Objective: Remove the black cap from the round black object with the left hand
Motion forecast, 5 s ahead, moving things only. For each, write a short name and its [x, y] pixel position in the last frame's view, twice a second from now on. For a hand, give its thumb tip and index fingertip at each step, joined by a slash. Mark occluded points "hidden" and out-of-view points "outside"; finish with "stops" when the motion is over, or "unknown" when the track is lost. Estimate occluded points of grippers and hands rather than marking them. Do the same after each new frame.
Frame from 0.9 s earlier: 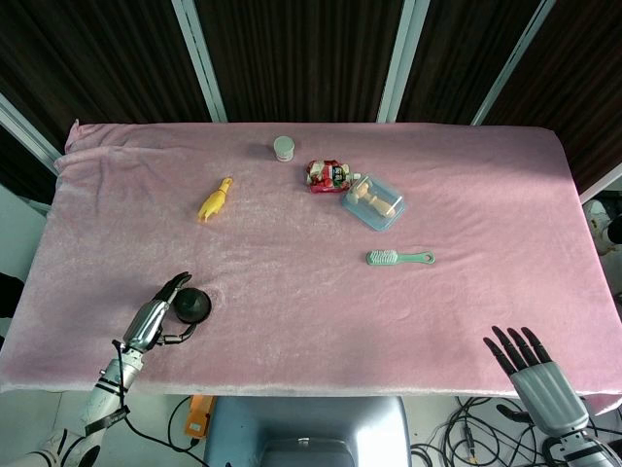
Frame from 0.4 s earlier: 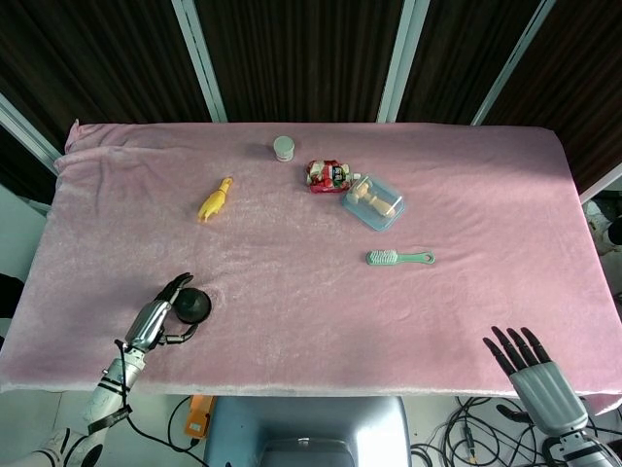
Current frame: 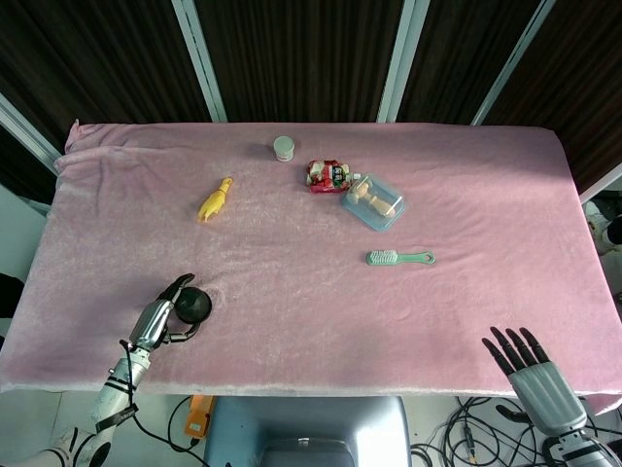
black dice cup cap: [192, 306] [195, 308] [188, 304] [169, 299] [187, 310] [179, 301] [166, 291] [191, 299] [204, 308] [206, 315] [207, 315]
round black base with dice: [194, 306] [198, 309] [191, 305] [166, 300] [190, 311] [183, 304] [164, 292] [193, 300] [207, 309] [209, 316] [209, 316]
left robot hand: [199, 323]/[194, 275] [201, 325]/[201, 285] [193, 320]/[196, 282] [174, 315]/[184, 280] [191, 328]/[197, 288] [184, 321]/[189, 281] [175, 310]/[180, 273] [198, 318]/[201, 279] [210, 326]/[213, 287] [211, 332]/[216, 294] [206, 332]/[213, 292]

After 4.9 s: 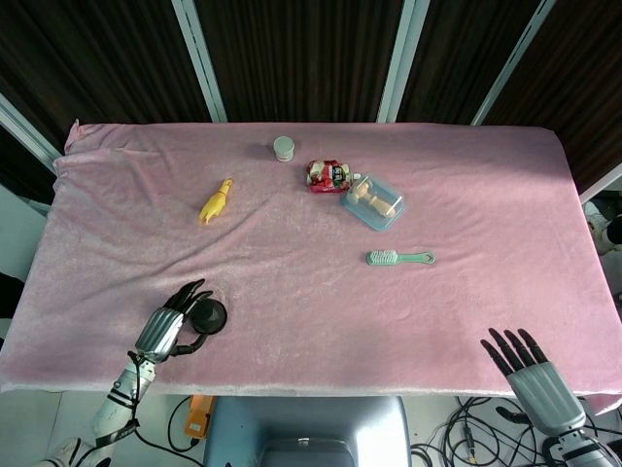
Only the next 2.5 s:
black dice cup cap: [207, 315] [207, 313] [205, 310] [178, 298] [162, 299] [161, 300]
left robot hand: [206, 333]/[213, 292] [205, 330]/[212, 292] [204, 325]/[210, 290] [177, 315]/[183, 281] [159, 315]/[164, 277] [143, 314]/[144, 269]

